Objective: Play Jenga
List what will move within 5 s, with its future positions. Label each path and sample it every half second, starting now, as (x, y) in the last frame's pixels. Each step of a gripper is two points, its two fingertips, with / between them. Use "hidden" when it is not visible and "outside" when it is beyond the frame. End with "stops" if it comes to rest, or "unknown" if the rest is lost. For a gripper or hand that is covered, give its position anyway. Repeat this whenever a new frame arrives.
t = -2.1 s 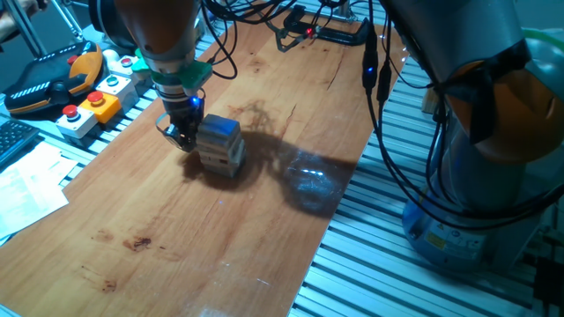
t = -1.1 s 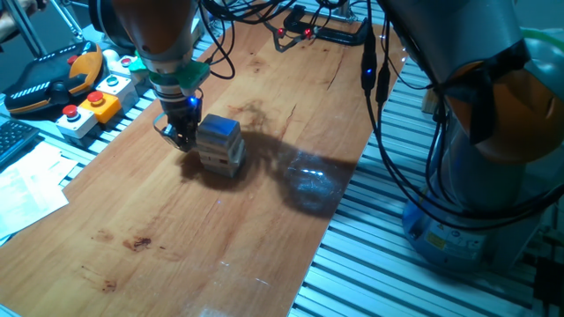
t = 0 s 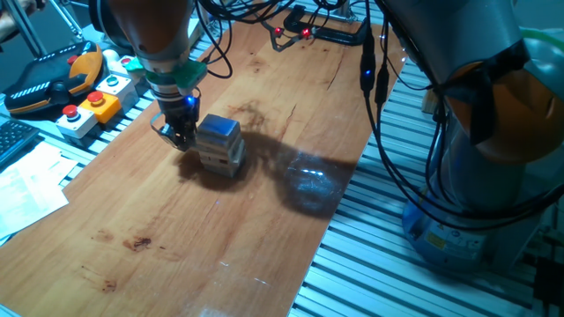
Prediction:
wooden Jenga block: (196, 145) (195, 145) (194, 145) (193, 145) (192, 145) (190, 145) (188, 146) (184, 149) (182, 153) stops
gripper: (184, 147)/(189, 141) (183, 147)/(188, 141) (182, 147)/(188, 141) (181, 147)/(186, 140) (180, 147)/(185, 140) (178, 146)/(184, 140) (176, 147)/(182, 140) (172, 149)/(178, 143) (171, 153)/(177, 146) stops

